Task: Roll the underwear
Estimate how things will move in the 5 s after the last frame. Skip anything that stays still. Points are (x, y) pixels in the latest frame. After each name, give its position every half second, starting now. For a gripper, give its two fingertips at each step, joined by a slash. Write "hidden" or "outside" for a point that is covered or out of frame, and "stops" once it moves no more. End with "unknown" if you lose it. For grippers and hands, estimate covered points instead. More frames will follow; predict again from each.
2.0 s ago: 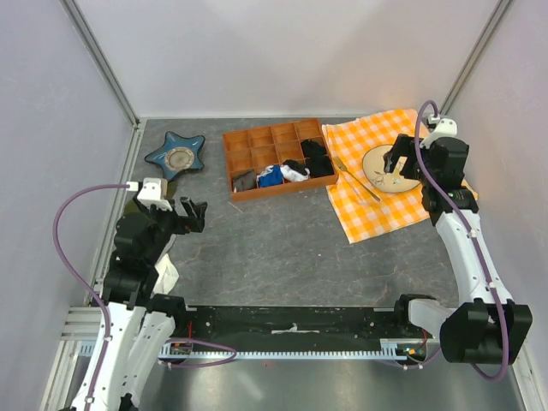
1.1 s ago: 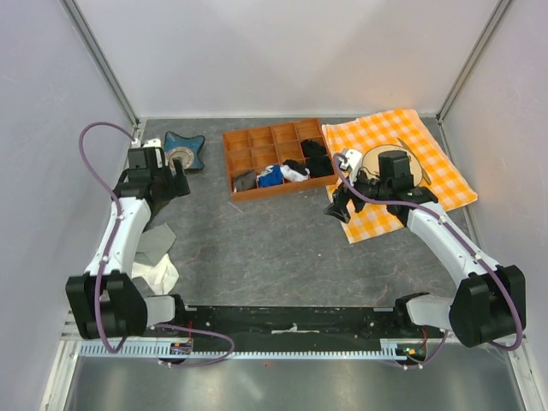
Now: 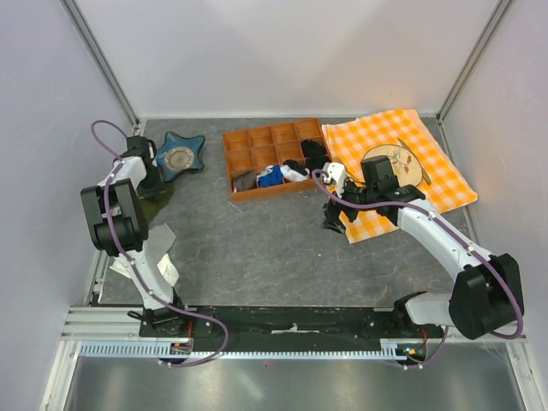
olive green underwear with cream waistband: (151, 196) (172, 166) (284, 218) (300, 262) (301, 263) (300, 262) (296, 252) (299, 246) (301, 244) (298, 247) (285, 265)
robot's left gripper: (156, 201)/(156, 201) (157, 163)/(157, 163) (274, 207)/(274, 207) (266, 230)/(278, 229) (241, 244)/(254, 244) (239, 250)/(252, 250) (251, 259)/(262, 260) (262, 273)/(275, 277) (268, 272)/(277, 274) (268, 267)/(268, 267) (268, 269)/(268, 269)
robot's right gripper: (321, 225)/(331, 201) (322, 227)/(330, 202) (337, 219)/(345, 193) (339, 231)/(344, 204) (324, 303)/(309, 281) (319, 299)/(310, 286) (312, 266)/(312, 266) (309, 254)/(309, 254) (309, 252)/(309, 252) (313, 252)/(313, 252) (321, 253)/(321, 253)

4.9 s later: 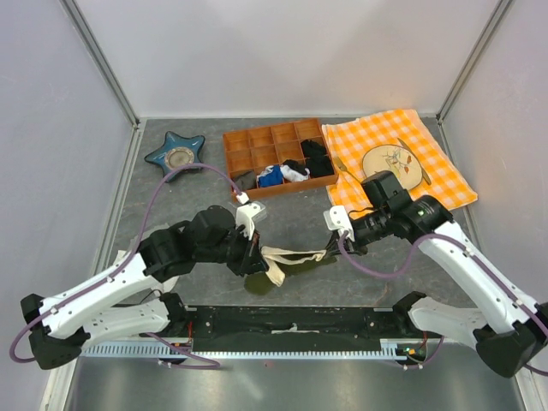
olive green underwear with cream waistband: (284, 267) (287, 248) (288, 246) (288, 245) (286, 244) (284, 244) (283, 244) (283, 243) (282, 242) (278, 240) (273, 239)
robot's left gripper: (268, 267)/(268, 267) (255, 234)/(257, 234) (246, 213)/(258, 216) (281, 248)/(295, 254) (283, 232)/(296, 237) (282, 232)/(284, 233) (278, 230)/(285, 234) (278, 231)/(285, 234) (280, 233)/(280, 233) (261, 229)/(261, 229) (221, 209)/(232, 208)
robot's right gripper: (322, 253)/(322, 253) (312, 216)/(312, 216) (309, 198)/(316, 187) (310, 210)/(315, 201) (314, 207)/(320, 198) (315, 207)/(321, 199) (315, 210)/(321, 202) (316, 211)/(321, 204) (316, 213)/(321, 205) (316, 214)/(320, 206) (314, 223)/(317, 214)

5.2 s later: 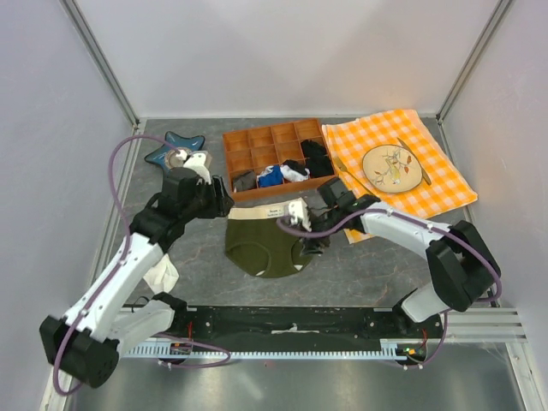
olive green underwear with cream waistband: (271, 238) (271, 238) (283, 246) (291, 252) (291, 252) (291, 252) (291, 252) (290, 250) (288, 248) (284, 245) (284, 245)
robot's left gripper: (218, 202)/(232, 202) (224, 241)/(236, 240) (234, 240)/(243, 239) (243, 248)/(252, 248) (242, 249)/(251, 249) (241, 249)/(250, 248) (240, 250)/(250, 249) (241, 248)/(250, 246) (245, 232)/(246, 232) (241, 222)/(247, 222) (232, 225)/(246, 225)
robot's right gripper: (300, 253)/(299, 241) (288, 273)/(285, 265) (314, 285)/(313, 284) (318, 223)/(322, 212) (321, 223)/(327, 217) (322, 223)/(322, 223) (323, 221)/(323, 221) (320, 220)/(320, 220) (319, 221)/(319, 221) (319, 221)/(319, 221) (319, 215)/(319, 215)

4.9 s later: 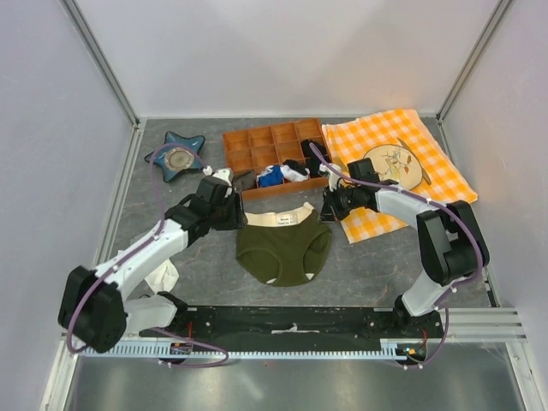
olive green underwear with cream waistband: (283, 245) (284, 245) (277, 248) (270, 251) (268, 252) stops
robot's left gripper: (232, 221)/(246, 221) (230, 242)/(244, 240) (226, 243)/(240, 241) (221, 246)/(234, 243) (218, 247)/(232, 244) (218, 247)/(231, 244) (231, 251)/(243, 248) (241, 260)/(253, 257) (244, 255)/(255, 253) (246, 256)/(251, 255) (246, 254)/(246, 254)
robot's right gripper: (319, 219)/(319, 219) (307, 220)/(307, 220) (282, 222)/(282, 222) (261, 233)/(261, 233) (251, 236)/(251, 236) (239, 244)/(243, 237) (270, 246)/(270, 236) (295, 278)/(292, 268) (295, 290)/(290, 280) (295, 298)/(290, 289) (292, 291)/(287, 280)

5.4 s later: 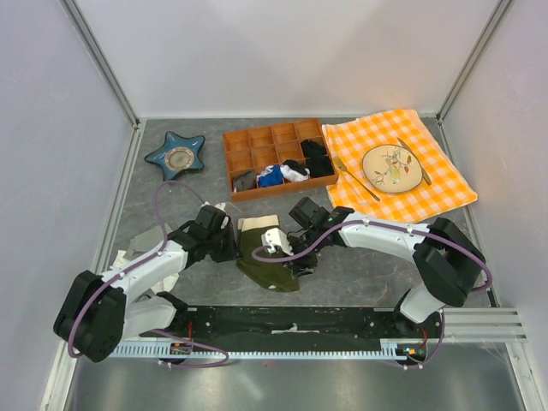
olive green underwear with cream waistband: (265, 254) (265, 254) (264, 254) (264, 254) (264, 254) (264, 254) (270, 249) (279, 240) (284, 235) (285, 239) (294, 245)
robot's left gripper: (241, 256)/(241, 256) (228, 246)/(244, 243) (233, 229)/(246, 227) (240, 231)/(240, 231) (232, 229)/(242, 227) (230, 226)/(241, 224) (231, 230)/(242, 229) (239, 229)/(250, 228) (242, 228)/(252, 227) (251, 251)/(254, 251) (251, 259)/(260, 258)
robot's right gripper: (292, 277)/(290, 266) (295, 258)/(295, 246) (296, 253)/(296, 242) (291, 241)/(295, 233) (283, 251)/(289, 246) (284, 253)/(285, 252) (294, 235)/(294, 235) (316, 217)/(321, 207) (314, 247)/(314, 227) (312, 254)/(309, 233) (299, 292)/(289, 272)

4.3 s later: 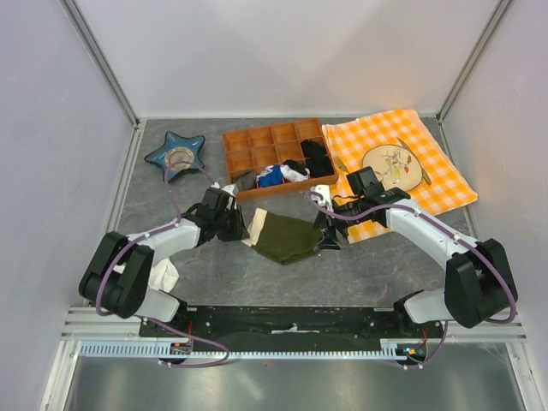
olive green underwear with cream waistband: (283, 236) (291, 243) (295, 247) (295, 247) (295, 246) (295, 244) (295, 244) (294, 241) (292, 238) stops
robot's left gripper: (245, 236)/(248, 236) (257, 267)/(262, 267) (248, 261)/(258, 259) (265, 247)/(271, 246) (271, 253)/(273, 252) (271, 251)/(275, 250) (285, 235)/(288, 235) (289, 249)/(290, 249) (283, 241)/(288, 240) (258, 238)/(264, 237) (248, 246)/(255, 246)
robot's right gripper: (314, 248)/(312, 228) (302, 288)/(293, 268) (297, 284)/(288, 266) (293, 274)/(290, 267) (293, 270)/(293, 270) (294, 259)/(294, 259) (294, 261)/(294, 261) (296, 255)/(296, 255) (291, 244)/(291, 244) (286, 241)/(286, 241) (282, 237)/(282, 237)

